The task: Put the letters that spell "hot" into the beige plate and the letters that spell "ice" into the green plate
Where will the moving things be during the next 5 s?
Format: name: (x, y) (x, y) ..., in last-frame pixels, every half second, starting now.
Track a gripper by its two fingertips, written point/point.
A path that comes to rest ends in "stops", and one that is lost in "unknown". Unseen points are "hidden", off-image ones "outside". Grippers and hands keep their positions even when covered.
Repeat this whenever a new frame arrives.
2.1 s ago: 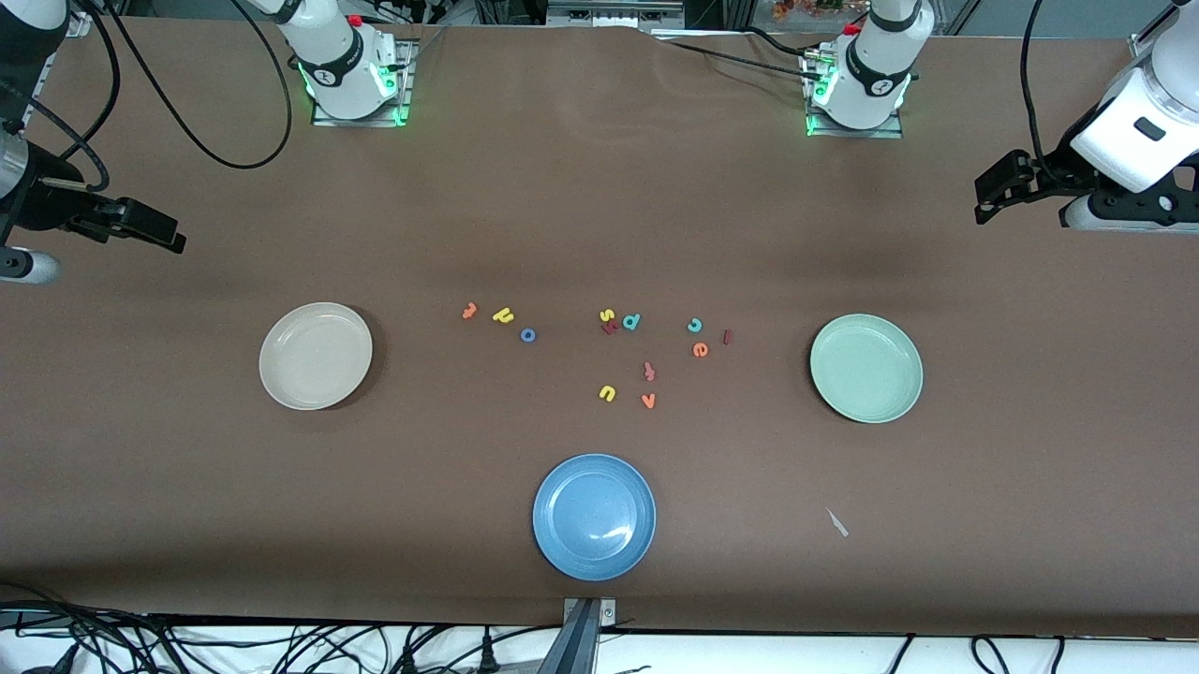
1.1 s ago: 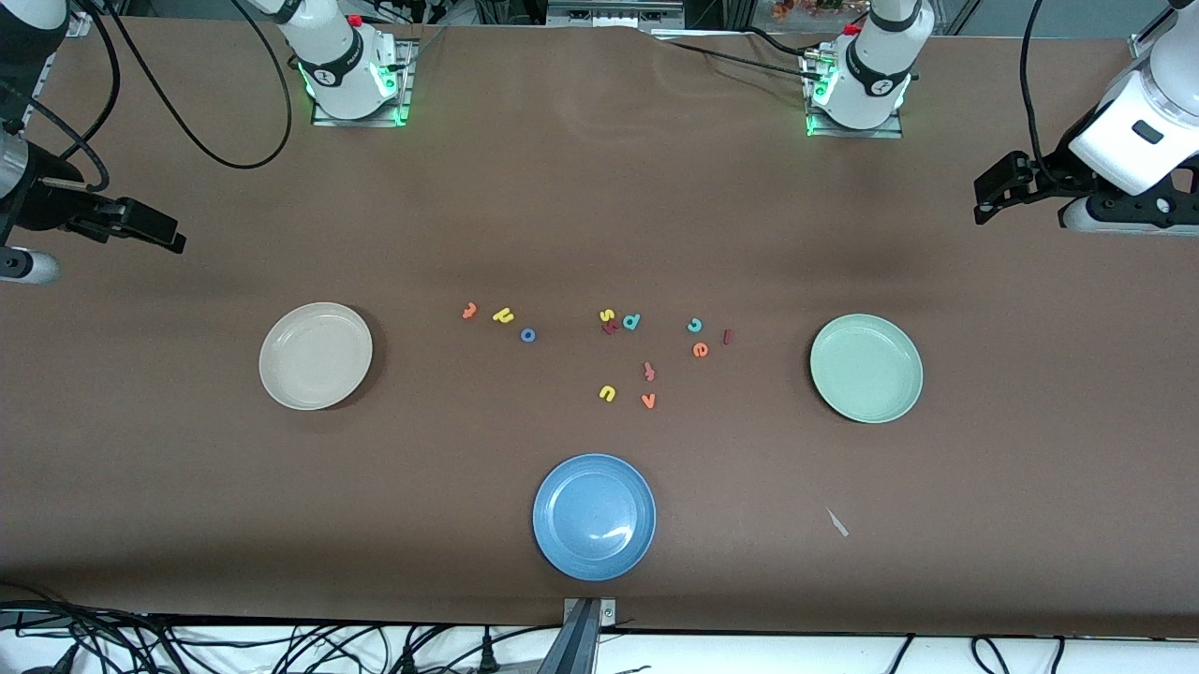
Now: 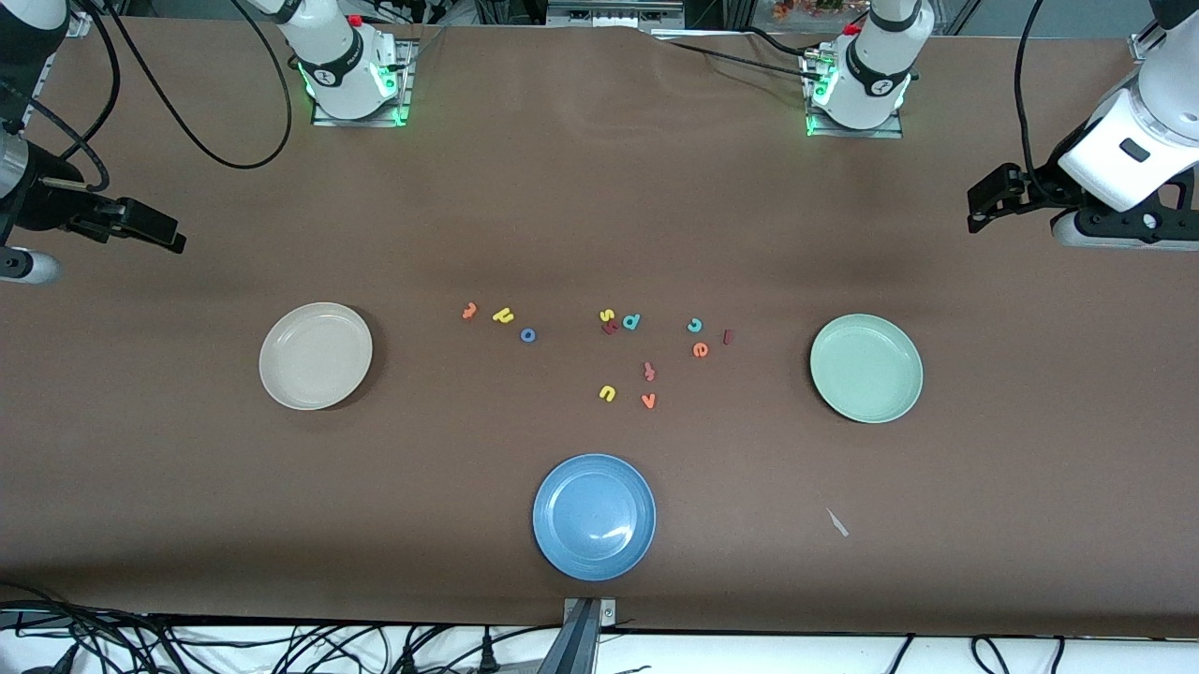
robot's left gripper: (972, 225)/(1047, 228) (957, 222)/(1033, 228) (957, 222)/(1033, 227) (957, 223)/(1032, 228) (954, 226)/(1029, 231) (954, 226)/(1029, 231) (954, 226)/(1029, 231) (954, 226)/(1029, 231) (954, 226)/(1029, 232) (921, 243)/(992, 250) (829, 268)/(890, 283)
robot's right gripper: (112, 237)/(180, 246) (112, 237)/(180, 246) (112, 237)/(180, 246) (112, 237)/(180, 246) (112, 237)/(180, 246) (112, 237)/(180, 246) (112, 237)/(180, 246) (112, 237)/(180, 246) (112, 237)/(180, 246) (112, 237)/(180, 246) (158, 263)/(222, 272)

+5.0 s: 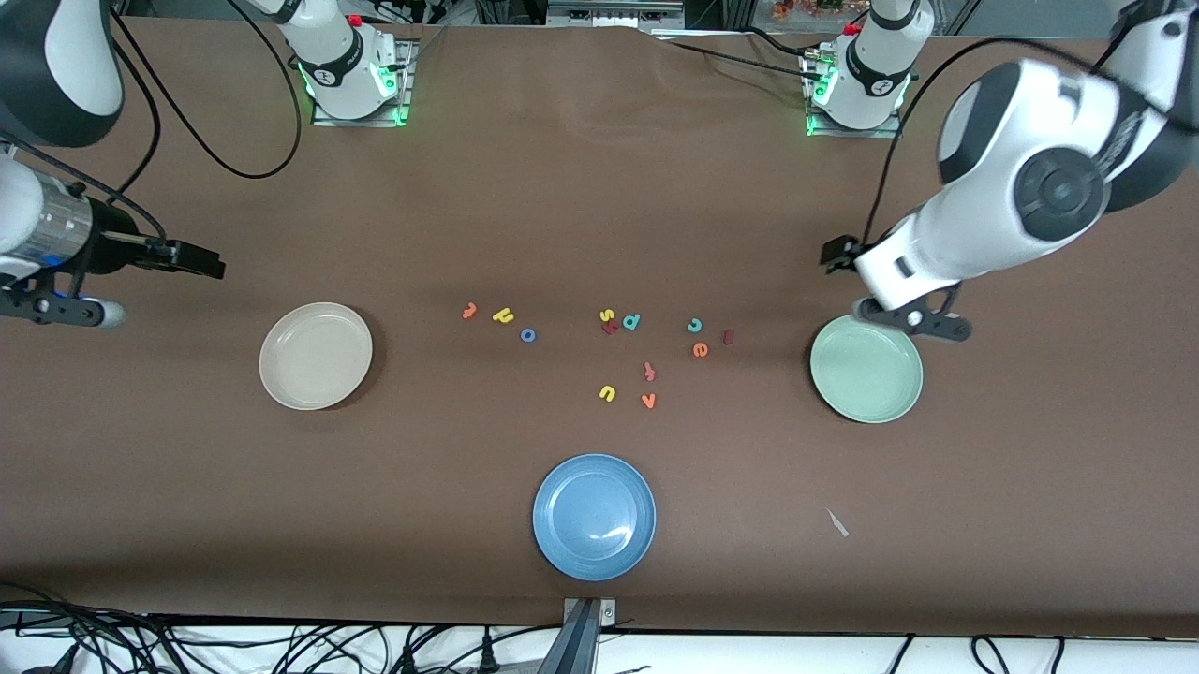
robot's left gripper: (831, 267)/(893, 281) (730, 310)/(781, 326) (723, 320)/(773, 332) (716, 319)/(765, 330) (713, 318)/(762, 329) (712, 319)/(760, 330) (710, 319)/(757, 330) (708, 319)/(750, 330) (698, 322)/(729, 331) (711, 328)/(741, 336) (712, 326)/(738, 334)
robot's right gripper: (157, 263)/(221, 271) (255, 285)/(310, 309) (334, 295)/(380, 325) (410, 300)/(449, 329) (435, 294)/(470, 320) (440, 295)/(474, 321) (445, 296)/(478, 321) (454, 298)/(482, 318) (462, 305)/(478, 317) (467, 310)/(476, 317) (470, 314)/(477, 319)

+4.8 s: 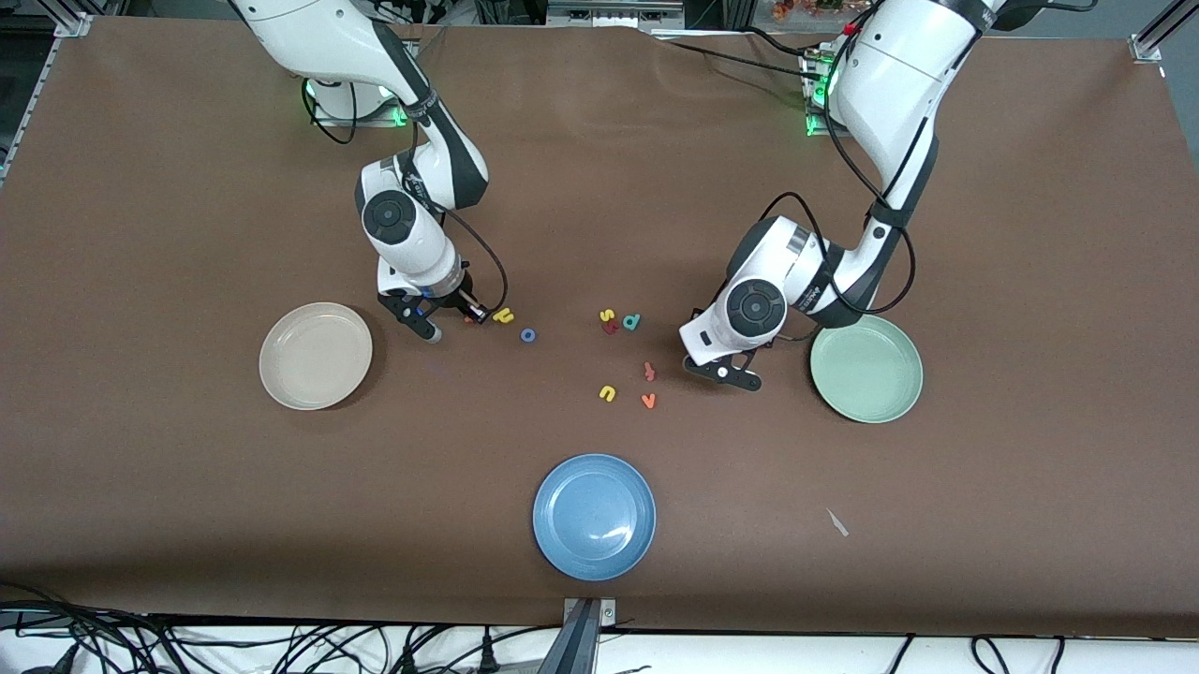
robot's left gripper: (711, 328)/(739, 336) (718, 328)/(732, 332) (728, 336)/(732, 337) (805, 351)/(809, 352) (857, 362)/(861, 363) (836, 361)/(861, 369) (760, 348)/(809, 365) (682, 330)/(732, 331) (679, 345)/(710, 344) stops
robot's right gripper: (470, 314)/(477, 319) (471, 311)/(478, 316) (394, 306)/(403, 311) (293, 315)/(302, 319) (288, 319)/(316, 330) (340, 312)/(378, 341) (419, 301)/(460, 327) (471, 301)/(520, 307) (493, 324)/(542, 319) (493, 336)/(540, 330) (497, 344)/(542, 338)

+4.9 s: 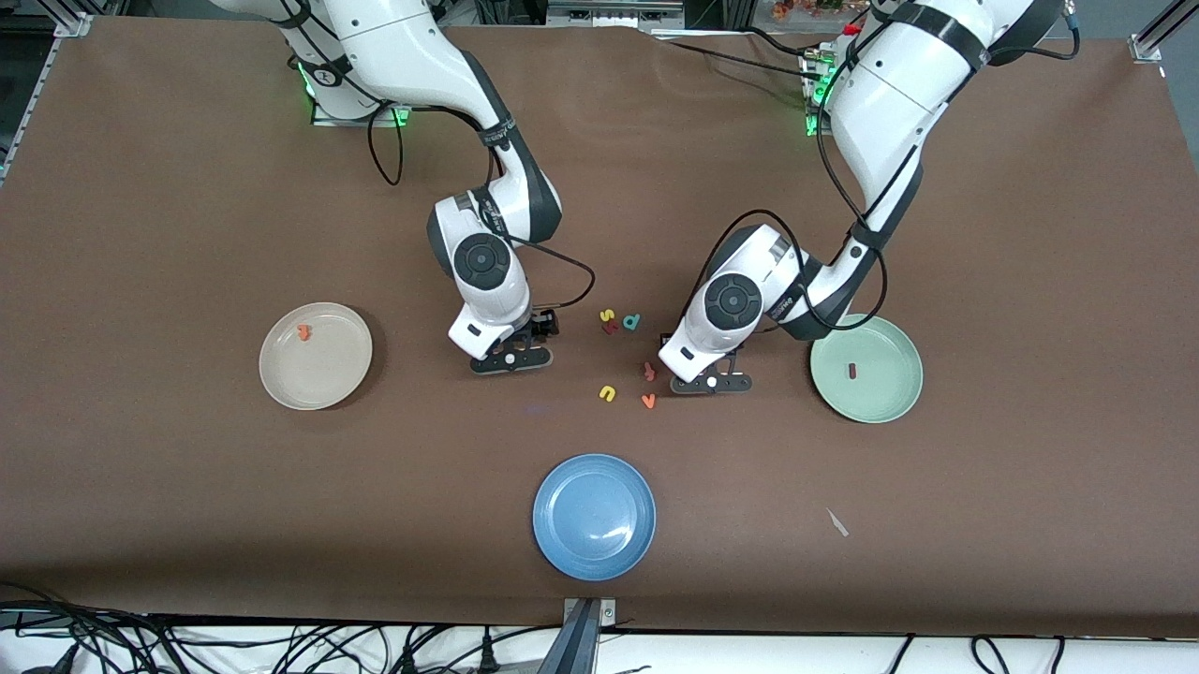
robot's left gripper: (681, 350)/(705, 349) (700, 349)/(713, 349) (796, 359)/(810, 359) (829, 362)/(849, 364) (759, 347)/(810, 353) (722, 333)/(773, 335) (714, 333)/(764, 330) (704, 342)/(752, 332) (692, 347)/(739, 331) (682, 339)/(721, 320) (679, 332)/(707, 316)
robot's right gripper: (496, 344)/(541, 338) (510, 340)/(550, 335) (512, 342)/(547, 337) (516, 343)/(545, 340) (518, 343)/(540, 340) (521, 343)/(535, 341) (516, 341)/(530, 339) (461, 337)/(475, 335) (355, 326)/(370, 323) (296, 328)/(312, 324) (280, 327)/(327, 315)

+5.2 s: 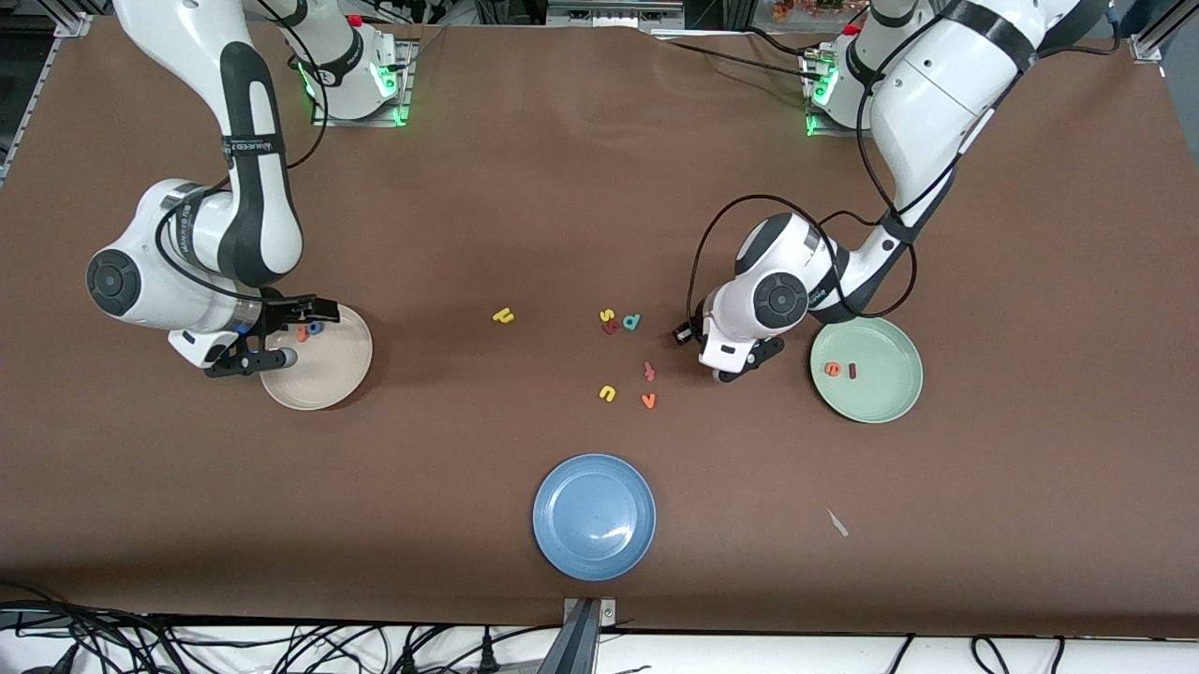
yellow letter h: (502, 316) (502, 316) (502, 316) (502, 316) (502, 316) (504, 316) (508, 318) (511, 322) (511, 323) (487, 321) (414, 318)
robot's left gripper: (681, 329)/(700, 318) (682, 328)/(693, 322) (690, 333)/(700, 327) (752, 344)/(764, 339) (827, 364)/(839, 362) (841, 356)/(854, 357) (853, 350)/(884, 355) (843, 345)/(896, 360) (882, 307)/(951, 327) (926, 303)/(1001, 313) (948, 251)/(1026, 257)
robot's right gripper: (287, 325)/(335, 317) (349, 316)/(394, 333) (432, 307)/(464, 341) (471, 309)/(496, 345) (479, 309)/(502, 346) (491, 306)/(512, 340) (498, 316)/(511, 335) (504, 322)/(510, 332) (505, 322)/(511, 332) (487, 319)/(496, 328) (385, 316)/(397, 322)

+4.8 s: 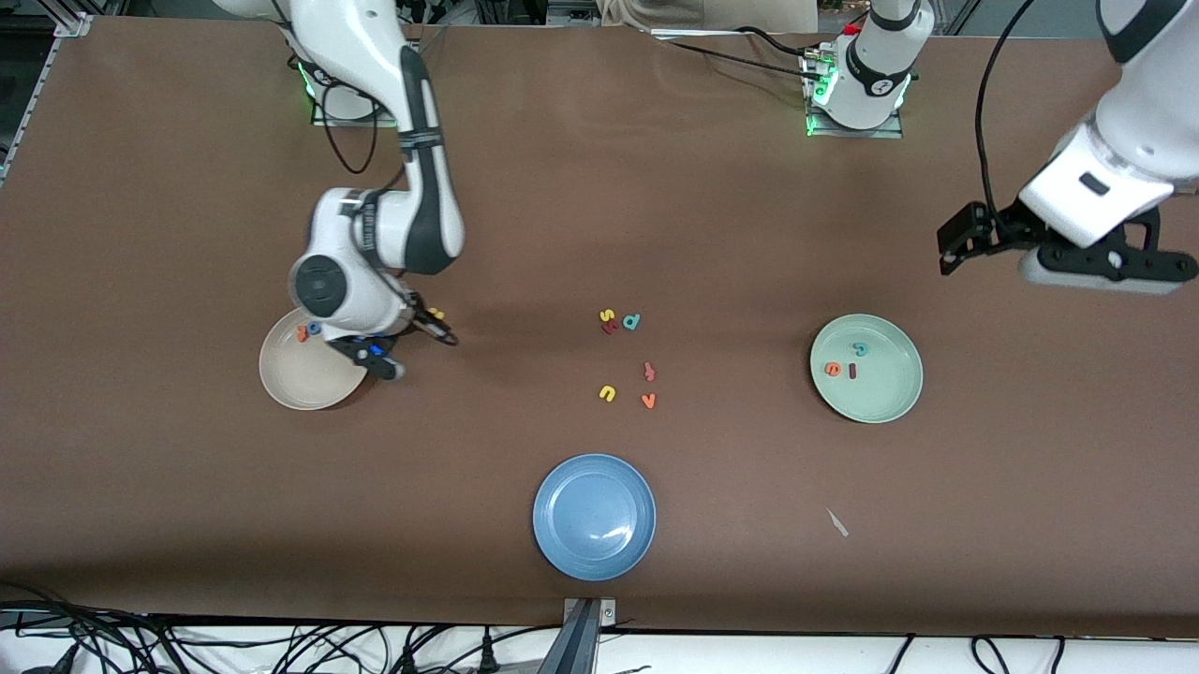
yellow letter h: (435, 315) (366, 327) (307, 337) stops
robot's right gripper: (423, 318)/(435, 324) (321, 319)/(334, 322) (288, 323)/(316, 330) (296, 323)/(344, 334) (295, 324)/(347, 334) (234, 313)/(288, 317) (158, 259)/(216, 261) (114, 225)/(182, 225) (98, 221)/(167, 223) (93, 233)/(164, 235) (94, 237)/(167, 238)

